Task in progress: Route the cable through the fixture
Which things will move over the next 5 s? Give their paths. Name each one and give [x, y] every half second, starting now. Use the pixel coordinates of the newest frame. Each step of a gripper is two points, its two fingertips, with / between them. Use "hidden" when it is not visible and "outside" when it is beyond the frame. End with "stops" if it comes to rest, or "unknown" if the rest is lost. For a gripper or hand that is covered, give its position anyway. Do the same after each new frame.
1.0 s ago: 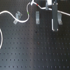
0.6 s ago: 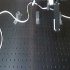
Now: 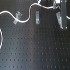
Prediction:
white cable with colored markers: [30, 13] [30, 14] [30, 14] [31, 14] [31, 14] [31, 14] [31, 13] [31, 13] [31, 13] stops
robot gripper: [54, 9]/[56, 8] [55, 7]/[56, 6] [56, 8]/[57, 7] [56, 8]/[57, 8] [56, 9]/[57, 8] [56, 9]/[57, 9] [55, 9]/[56, 9] [54, 9]/[55, 9] [55, 8]/[56, 8] [55, 8]/[56, 8] [53, 10]/[55, 10]

